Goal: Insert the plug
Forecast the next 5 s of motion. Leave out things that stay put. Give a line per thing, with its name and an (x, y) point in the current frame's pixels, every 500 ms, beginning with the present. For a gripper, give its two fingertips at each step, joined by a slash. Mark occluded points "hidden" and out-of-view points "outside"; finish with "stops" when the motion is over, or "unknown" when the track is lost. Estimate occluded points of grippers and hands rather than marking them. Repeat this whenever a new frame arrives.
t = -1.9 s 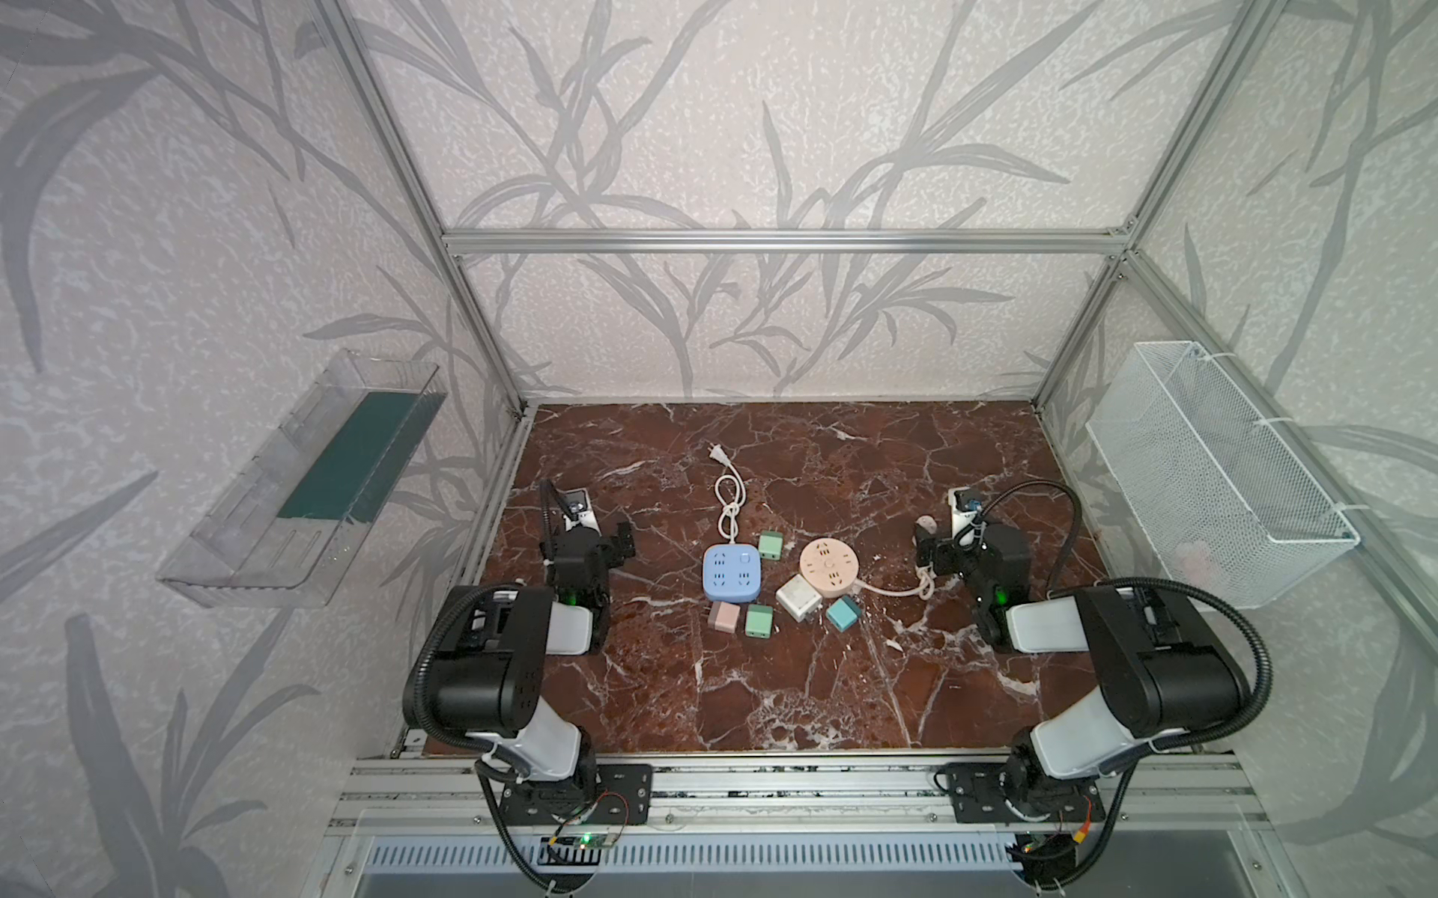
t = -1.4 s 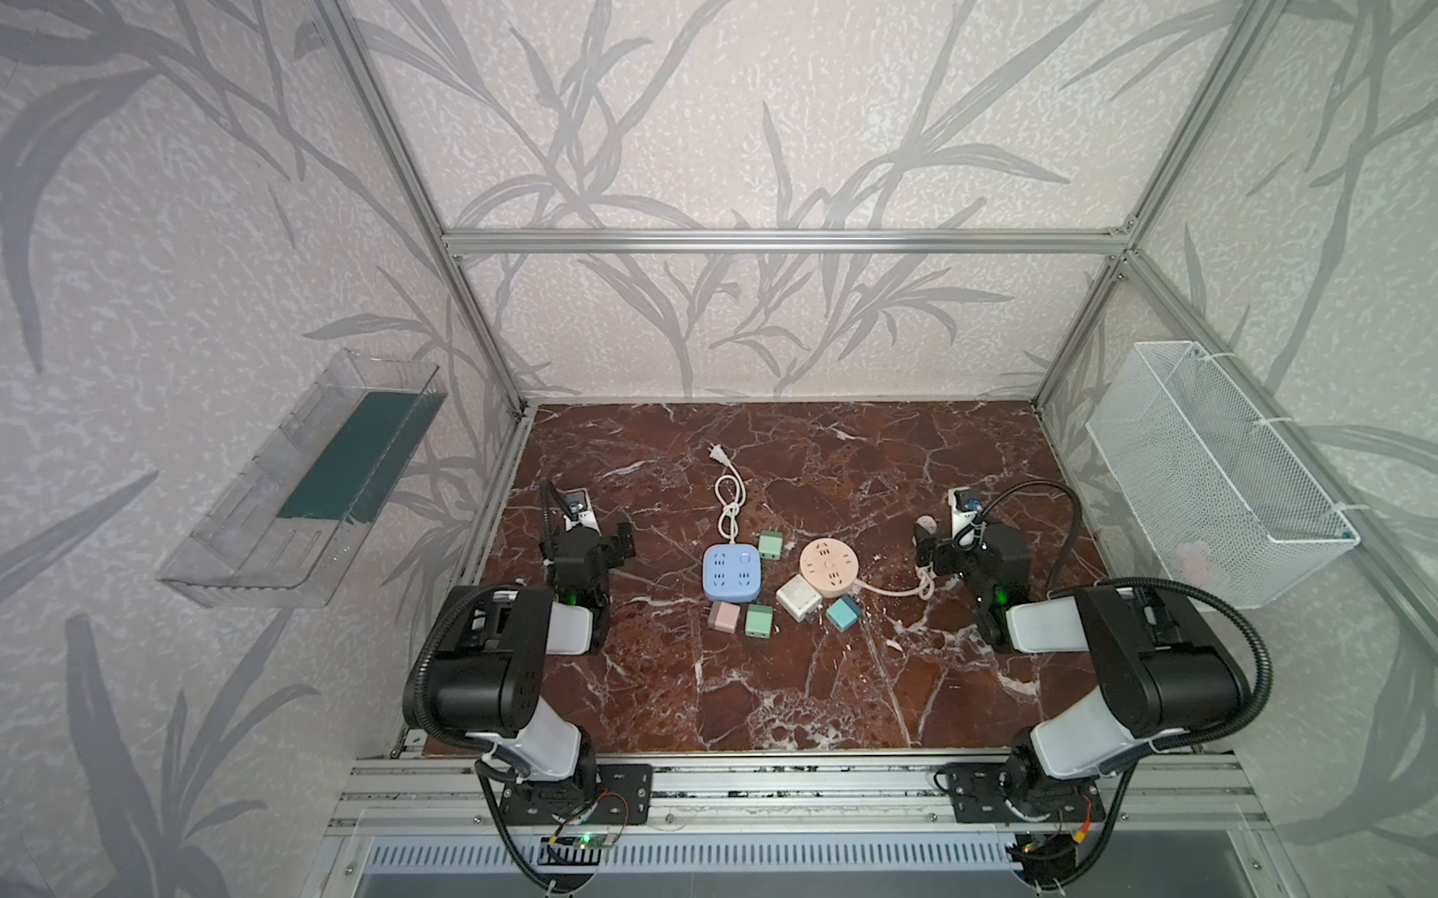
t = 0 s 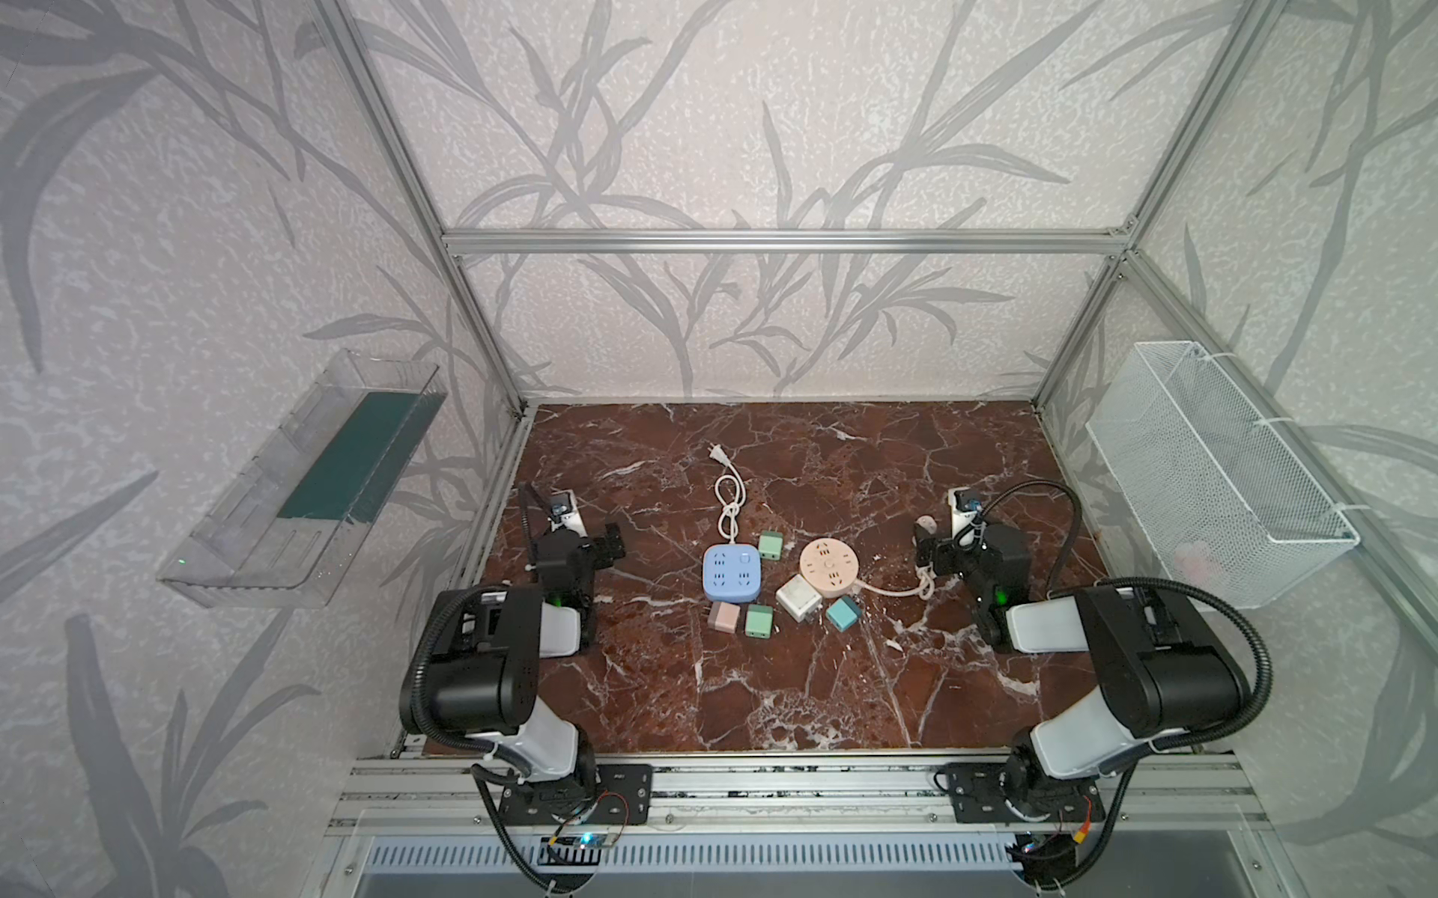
robot's left gripper: (553, 526)/(606, 516) (531, 509)/(587, 494) (605, 496)/(662, 486) (683, 540)/(739, 542) (705, 583)/(758, 587) (785, 612)/(826, 631) (835, 605)/(864, 624) stops
robot's right gripper: (917, 524)/(967, 515) (932, 478)/(988, 476) (891, 515)/(946, 513) (861, 598)/(901, 586) (857, 624)/(890, 623) (894, 604)/(927, 612) (926, 614)/(958, 626) (935, 620)/(966, 632) stops

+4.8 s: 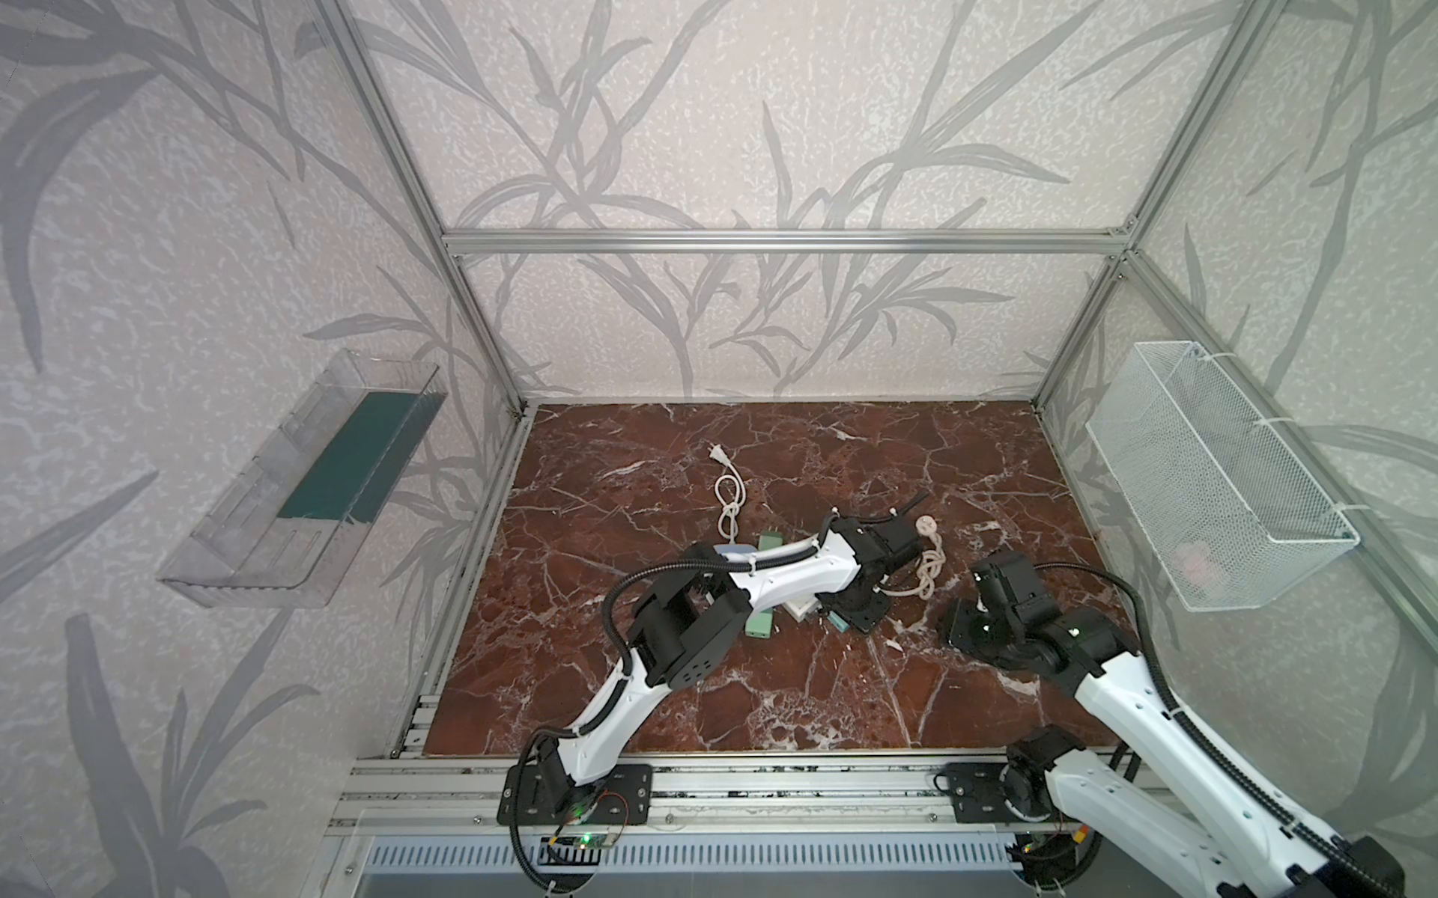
teal plug adapter: (843, 613) (844, 613) (843, 592) (838, 528) (834, 477) (845, 476) (843, 473) (843, 471) (843, 469) (843, 469) (836, 451)
robot's left gripper: (840, 604)/(866, 626) (846, 607)/(859, 618) (850, 589)/(866, 598) (831, 514)/(846, 512) (823, 466)/(830, 458) (837, 469)/(840, 459) (835, 464)/(837, 455) (838, 464)/(840, 455) (838, 462)/(840, 453) (829, 467)/(842, 444) (720, 499)/(767, 475)
robot's right gripper: (938, 623)/(969, 635) (936, 623)/(967, 636) (934, 606)/(964, 615) (902, 570)/(926, 580) (883, 493)/(889, 511) (859, 466)/(857, 483) (856, 466)/(854, 480) (847, 460)/(845, 473) (842, 461)/(840, 473) (847, 459)/(847, 470) (834, 442)/(847, 452)

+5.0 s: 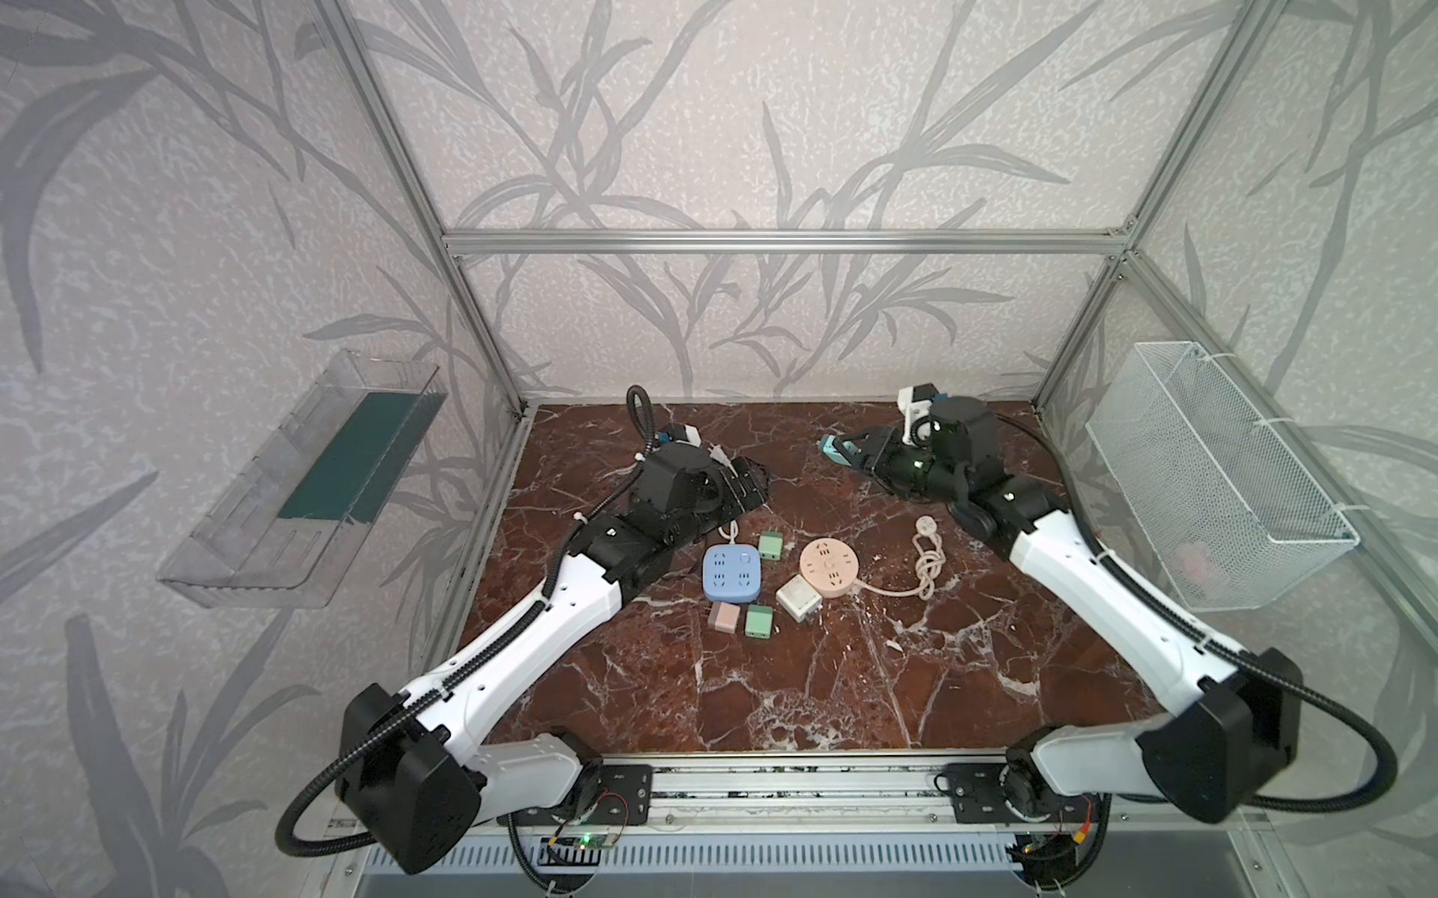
teal plug adapter: (836, 451) (830, 483) (829, 510) (828, 529) (827, 539) stops
robot's left gripper: (720, 499)/(767, 475) (697, 550)/(750, 542) (700, 570)/(751, 564) (710, 572)/(758, 565) (713, 572)/(761, 565) stops
robot's right gripper: (834, 442)/(847, 452) (824, 482)/(844, 481) (819, 514)/(838, 510) (814, 532)/(833, 526) stops

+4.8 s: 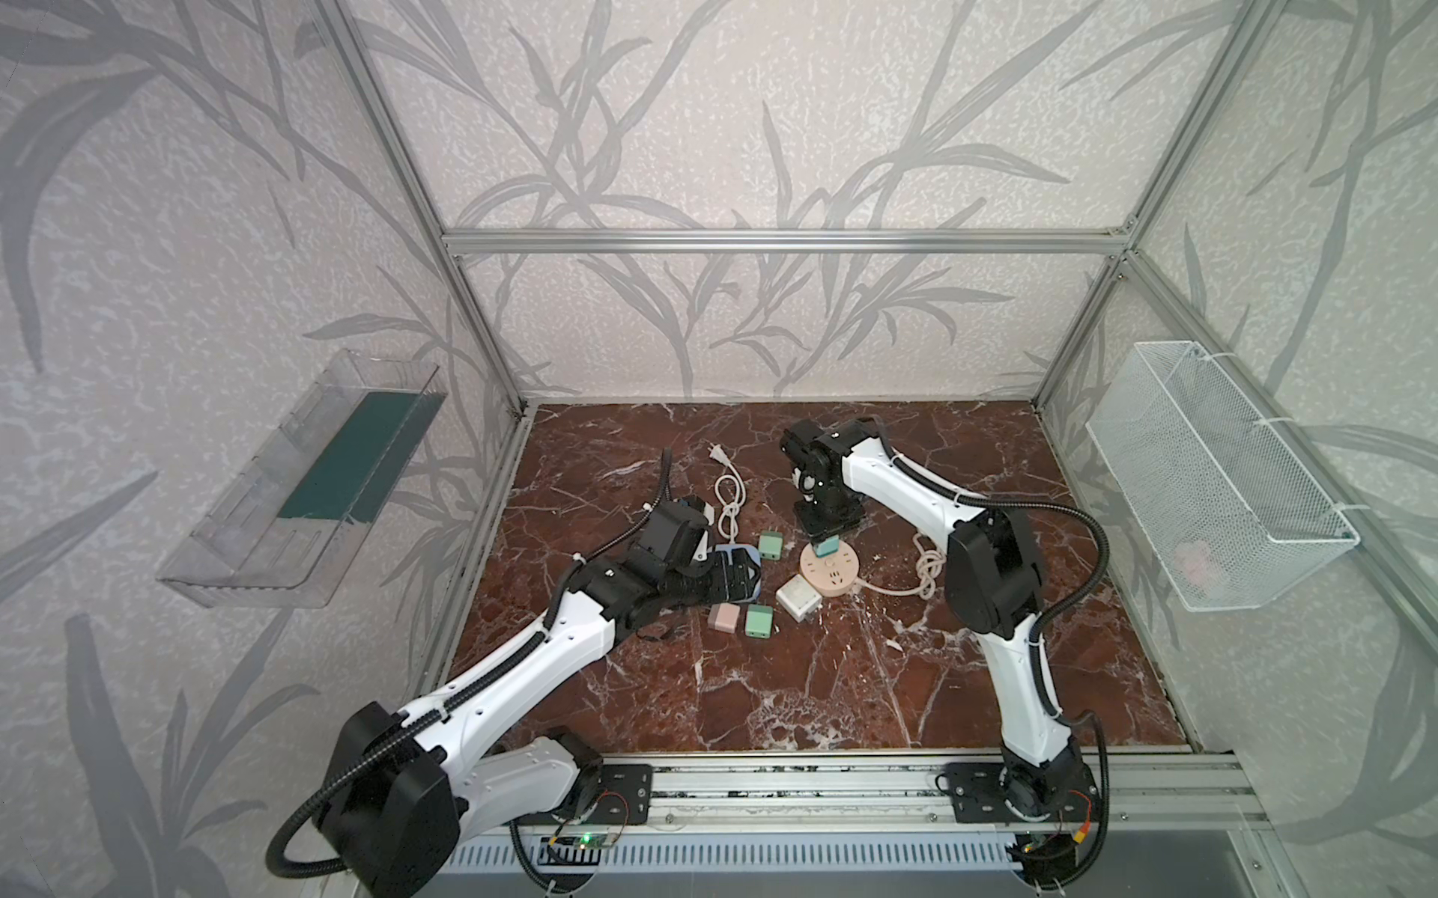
teal plug adapter: (825, 543) (826, 546) (827, 548) (857, 546) (869, 546) (870, 546) (872, 543) hidden (872, 543) hidden hidden
round pink power strip: (829, 566) (829, 566) (829, 566) (858, 566) (869, 566) (870, 566) (870, 566) hidden hidden hidden (870, 566)
robot's left gripper: (714, 582)/(761, 574) (715, 584)/(762, 577) (716, 584)/(763, 577) (716, 584)/(763, 577) (718, 586)/(766, 579) (719, 586)/(766, 579) (719, 584)/(766, 577) (692, 590)/(742, 583) (683, 623)/(729, 612) (709, 620)/(749, 612) (745, 593)/(781, 594)
robot's right gripper: (815, 541)/(833, 534) (815, 548)/(833, 541) (816, 548)/(835, 542) (852, 541)/(873, 540) (863, 542)/(883, 542) (862, 541)/(883, 542) (859, 541)/(901, 542) (826, 592)/(866, 581) (798, 610)/(827, 598) (803, 592)/(828, 582) (844, 599)/(869, 593)

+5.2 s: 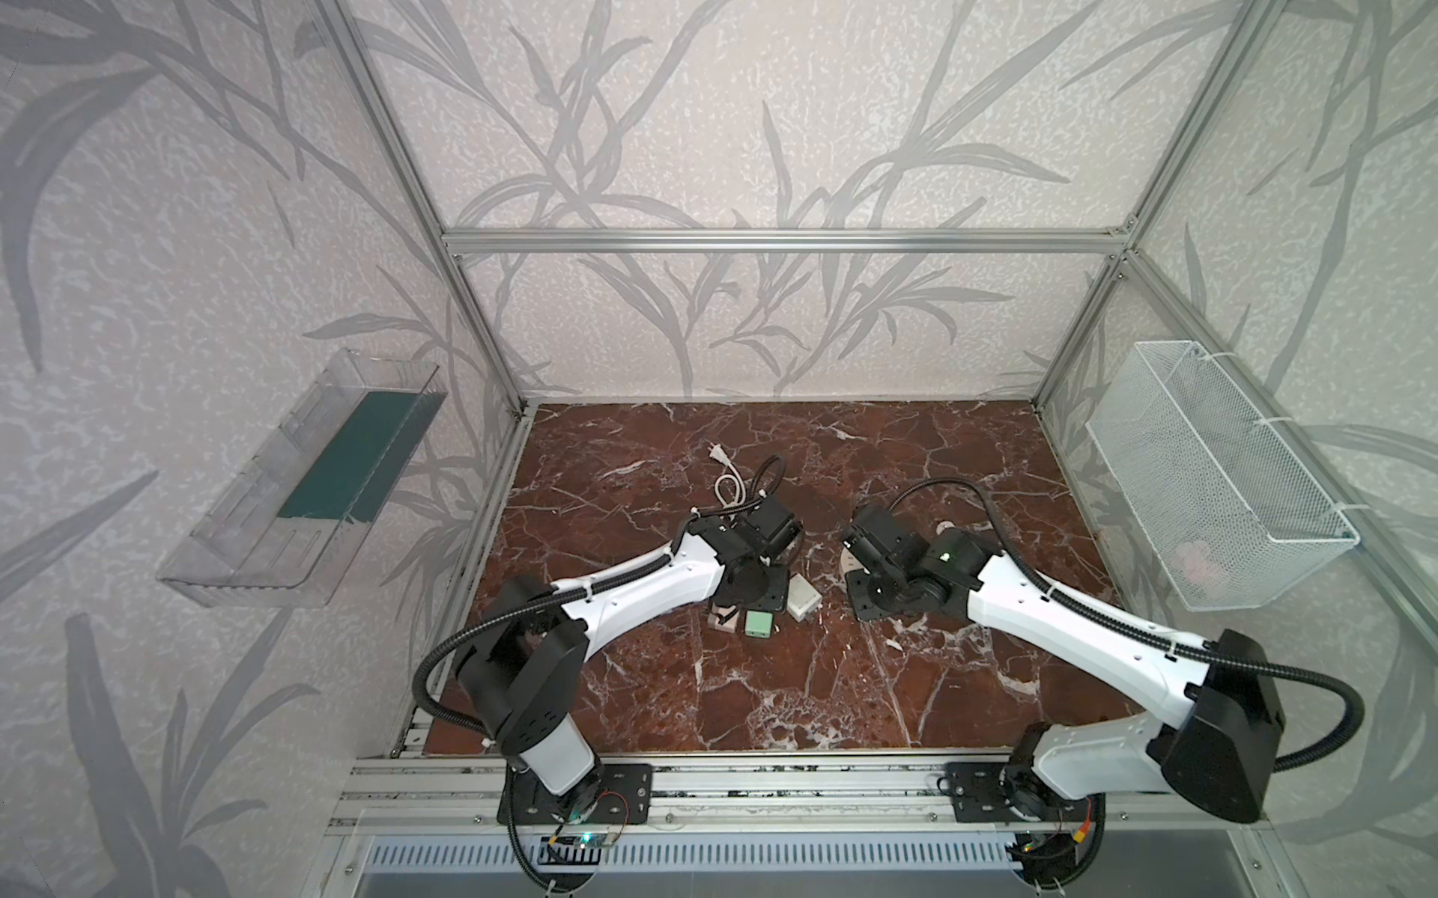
green plug adapter: (759, 622) (759, 622) (759, 622) (759, 622) (759, 622) (763, 622) (757, 606) hidden (795, 528) (803, 522) (810, 515)
robot's left gripper: (745, 598)/(781, 602) (749, 607)/(784, 614) (750, 610)/(784, 617) (752, 615)/(782, 621) (754, 617)/(781, 623) (760, 615)/(781, 619) (748, 612)/(768, 615) (747, 528)/(762, 514) (784, 532)/(786, 511) (802, 527)/(801, 506) (810, 520)/(808, 499)
robot's right gripper: (852, 598)/(877, 593) (859, 607)/(884, 603) (859, 611)/(884, 607) (860, 613)/(884, 609) (864, 615)/(888, 612) (861, 615)/(885, 612) (857, 617)/(879, 614) (838, 577)/(858, 574) (794, 547)/(818, 536) (799, 531)/(824, 521) (802, 525)/(826, 515)

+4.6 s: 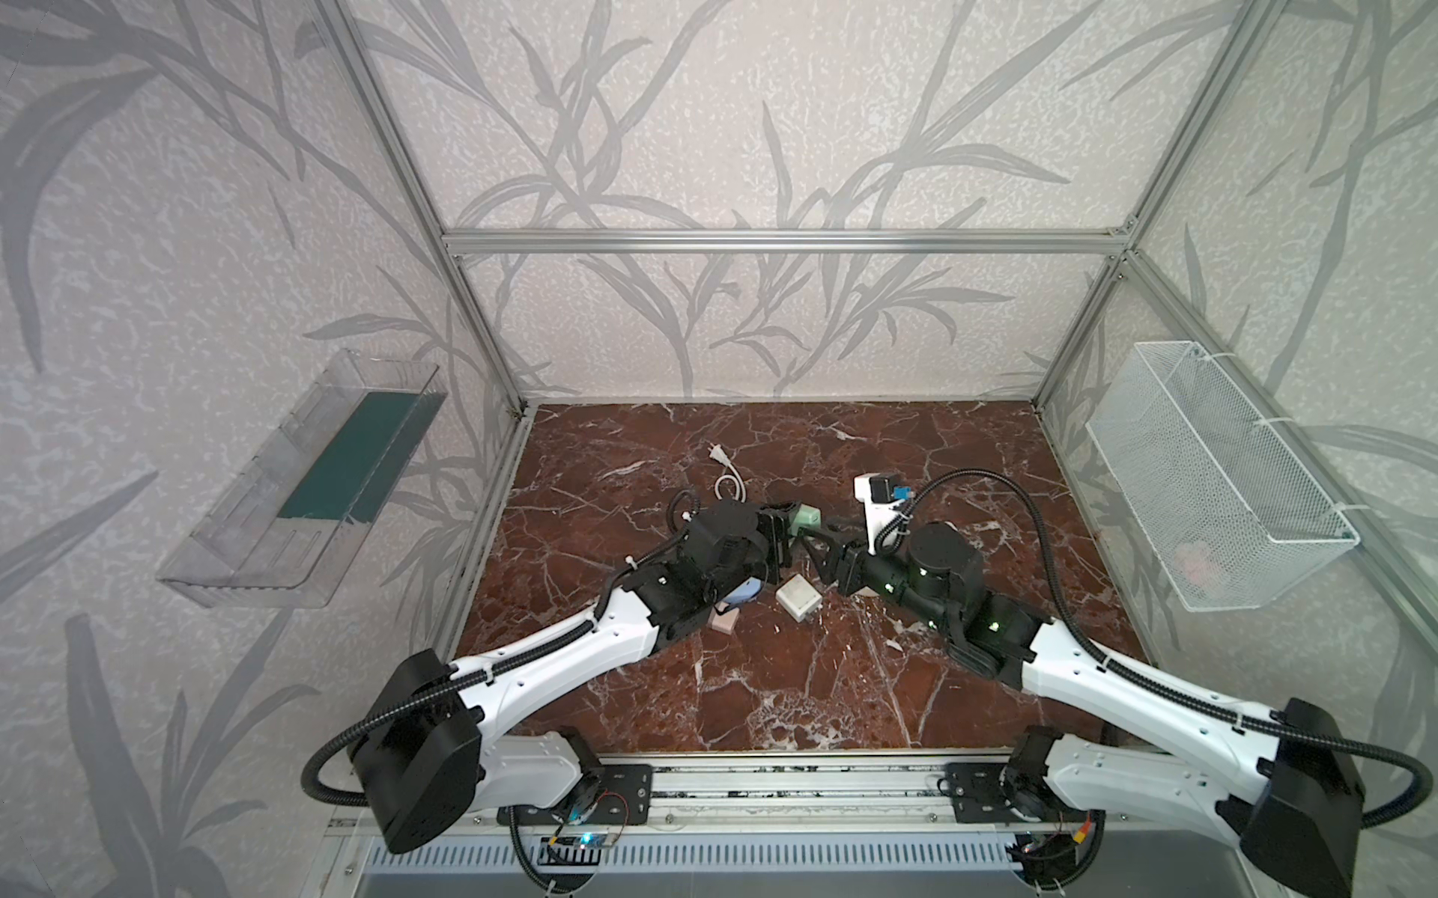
green plug adapter: (804, 521) (812, 513) (819, 507) (827, 500) (849, 506) (866, 528) hidden hidden hidden hidden hidden
robot's left gripper: (803, 527)/(801, 506) (811, 519)/(809, 498) (819, 515)/(817, 494) (817, 533)/(816, 478) (717, 508)/(760, 471) (683, 560)/(743, 559) (671, 572)/(731, 578) (681, 580)/(738, 589) (699, 579)/(755, 589) (709, 576)/(765, 586) (712, 578)/(767, 587)
robot's right gripper: (801, 531)/(826, 521) (803, 524)/(825, 514) (808, 516)/(820, 511) (816, 512)/(828, 507) (846, 510)/(858, 508) (856, 538)/(869, 537) (877, 556)/(891, 554) (871, 574)/(885, 572) (869, 584)/(882, 582) (882, 580)/(895, 578) (884, 562)/(898, 560)

